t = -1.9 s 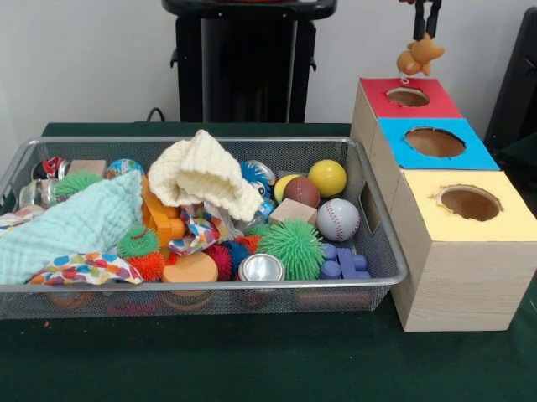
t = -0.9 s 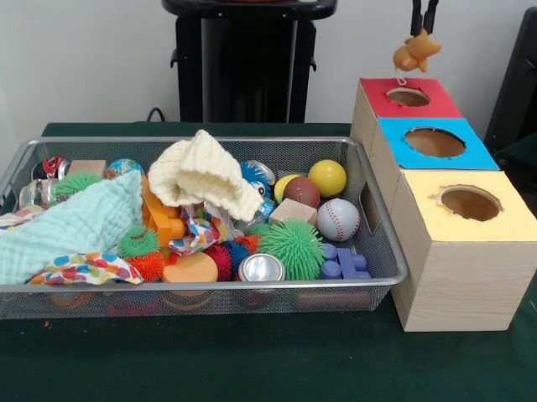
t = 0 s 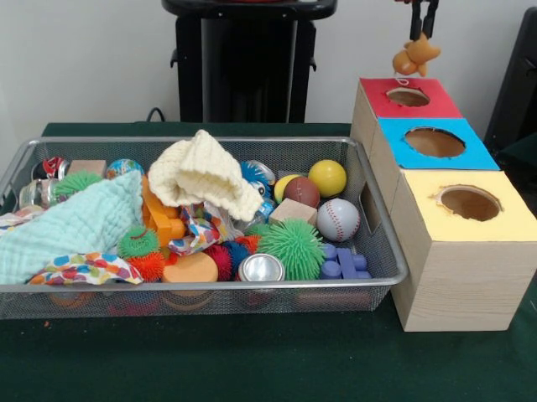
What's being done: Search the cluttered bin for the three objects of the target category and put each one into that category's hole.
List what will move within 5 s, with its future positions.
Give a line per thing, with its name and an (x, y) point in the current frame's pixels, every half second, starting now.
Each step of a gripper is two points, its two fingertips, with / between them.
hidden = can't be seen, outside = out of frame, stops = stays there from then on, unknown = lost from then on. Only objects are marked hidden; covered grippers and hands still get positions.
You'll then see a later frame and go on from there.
orange toy mouse: (415, 56) (416, 61) (420, 65) (431, 68) (429, 75) (420, 81) (416, 85) (416, 89) stops
gripper: (418, 40)/(418, 40) (417, 46)/(417, 46) (423, 50)/(423, 50) (434, 53)/(434, 53) (436, 55)/(436, 55) (421, 65)/(421, 65) (419, 68)/(419, 68) (417, 75)/(417, 75) (425, 81)/(400, 84) (425, 81)/(399, 84) (416, 81)/(390, 83)

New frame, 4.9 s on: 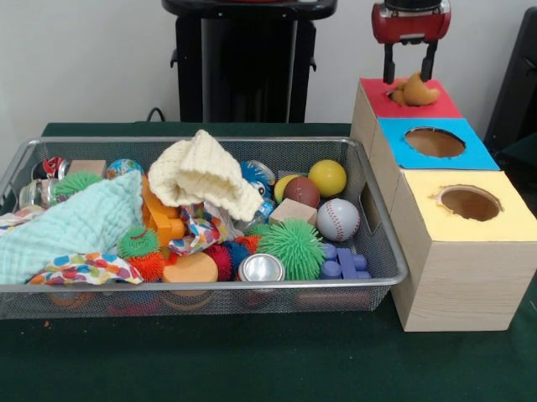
orange toy mouse: (415, 91) (409, 91) (404, 91) (402, 90) hidden hidden hidden hidden hidden hidden hidden
gripper: (417, 81)/(390, 83) (406, 79)/(380, 82) (393, 79)/(367, 82) (389, 73)/(363, 75) (409, 56)/(382, 59) (424, 49)/(397, 52) (412, 50)/(385, 53) (391, 68)/(364, 71) (360, 88)/(329, 90) (331, 108)/(297, 110) (299, 126)/(262, 128)

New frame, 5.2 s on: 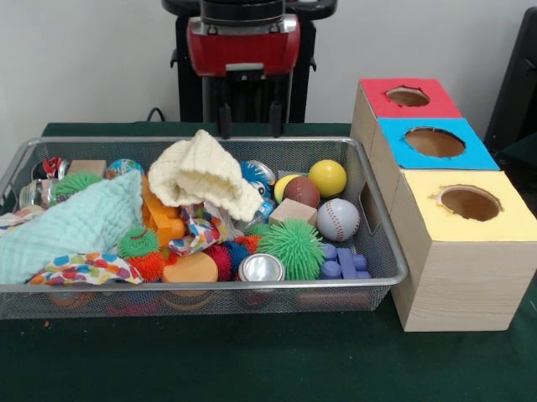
gripper: (264, 137)/(225, 139) (204, 151)/(163, 153) (151, 174)/(107, 175) (109, 198)/(61, 197) (65, 218)/(12, 216) (40, 225)/outside (43, 226)/outside (45, 225)/outside (64, 226)/(16, 225) (93, 229)/(48, 230) (93, 254)/(50, 255)

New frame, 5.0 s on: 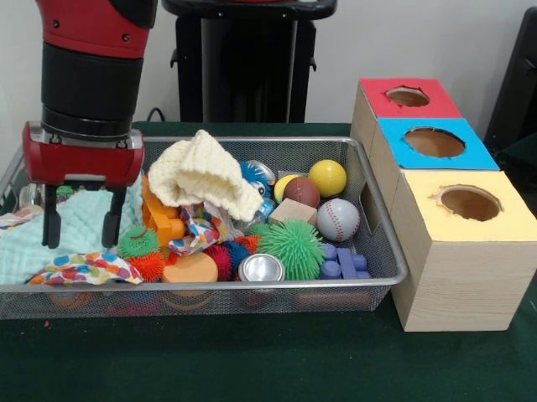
mint green cloth: (74, 226) (74, 226) (74, 226) (74, 226) (73, 227) (73, 227) (73, 228) (74, 229) (78, 227) (93, 224) (114, 215)
long polka-dot wrapper: (71, 260) (71, 260) (71, 260) (71, 260) (71, 259) (71, 255) (69, 254) (65, 253) (72, 254) (105, 251) (126, 237)
cream knitted hat: (203, 176) (203, 176) (203, 176) (203, 176) (203, 176) (203, 176) (203, 176) (203, 176) (204, 175) (209, 174) (214, 173)
orange building block: (161, 214) (161, 214) (161, 214) (161, 214) (161, 214) (161, 214) (161, 214) (161, 214) (162, 214) (168, 214) (177, 213)
small green spiky ball: (138, 244) (138, 244) (138, 244) (138, 244) (138, 244) (139, 243) (139, 243) (139, 243) (140, 242) (147, 242) (160, 243)
gripper: (97, 247)/(54, 248) (75, 268)/(31, 268) (70, 266)/(28, 266) (64, 251)/(24, 250) (49, 241)/(12, 240) (63, 247)/(28, 247) (63, 257)/(28, 257) (43, 265)/(43, 265) (53, 261)/(53, 261) (97, 242)/(97, 242) (136, 228)/(136, 228)

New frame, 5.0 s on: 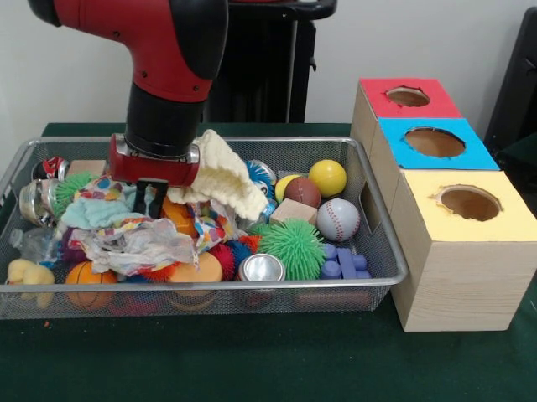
mint green cloth: (116, 214) (117, 213) (130, 210) (132, 208) (137, 206) (138, 206) (141, 206) (146, 204) (159, 195) (194, 191) (225, 189)
long polka-dot wrapper: (128, 235) (128, 235) (145, 221) (148, 216) (159, 212) (159, 211) (159, 210) (161, 207) (177, 201) (235, 210) (270, 211)
cream knitted hat: (214, 173) (215, 173) (223, 171) (225, 170) (227, 167) (228, 167) (230, 166) (234, 163) (247, 156) (290, 149) (298, 152)
orange building block: (178, 213) (179, 213) (189, 208) (190, 206) (196, 203) (197, 203) (199, 200) (206, 195) (219, 180) (238, 157) (274, 149)
crumpled polka-dot wrapper: (214, 224) (215, 223) (222, 218) (224, 216) (228, 213) (228, 213) (230, 212) (235, 208) (247, 197) (279, 171) (309, 169)
small green spiky ball: (161, 243) (162, 243) (172, 243) (173, 243) (175, 243) (176, 244) (177, 245) (179, 245) (176, 245) (160, 245) (159, 242)
gripper: (140, 226)/(140, 226) (141, 228)/(141, 228) (155, 225)/(155, 225) (159, 222)/(159, 222) (166, 220)/(166, 220) (169, 221)/(169, 221) (174, 221)/(174, 221) (181, 215)/(181, 215) (198, 201)/(198, 201) (243, 190)/(243, 190) (274, 189)/(274, 189)

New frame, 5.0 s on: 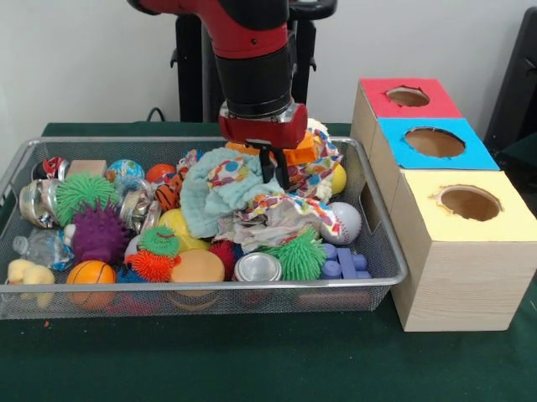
mint green cloth: (225, 189) (236, 187) (244, 183) (243, 181) (248, 173) (251, 180) (251, 192) stops
long polka-dot wrapper: (270, 211) (287, 209) (300, 205) (306, 206) (310, 202) (310, 210) (309, 215) stops
cream knitted hat: (298, 152) (300, 149) (298, 146) (295, 145) (293, 142) (289, 138) stops
orange building block: (274, 149) (284, 149) (291, 147) (284, 147) (286, 139) (289, 147) (286, 159) stops
crumpled polka-dot wrapper: (309, 169) (319, 168) (322, 165) (315, 161) (320, 160) (325, 164) stops
gripper: (272, 189)/(272, 189) (287, 189)/(287, 189) (295, 184)/(294, 184) (313, 184)/(285, 182) (318, 170)/(289, 169) (335, 111)/(305, 113) (348, 64)/(317, 67) (311, 62)/(280, 65) (259, 84)/(229, 85) (224, 101)/(196, 100) (197, 124)/(171, 122)

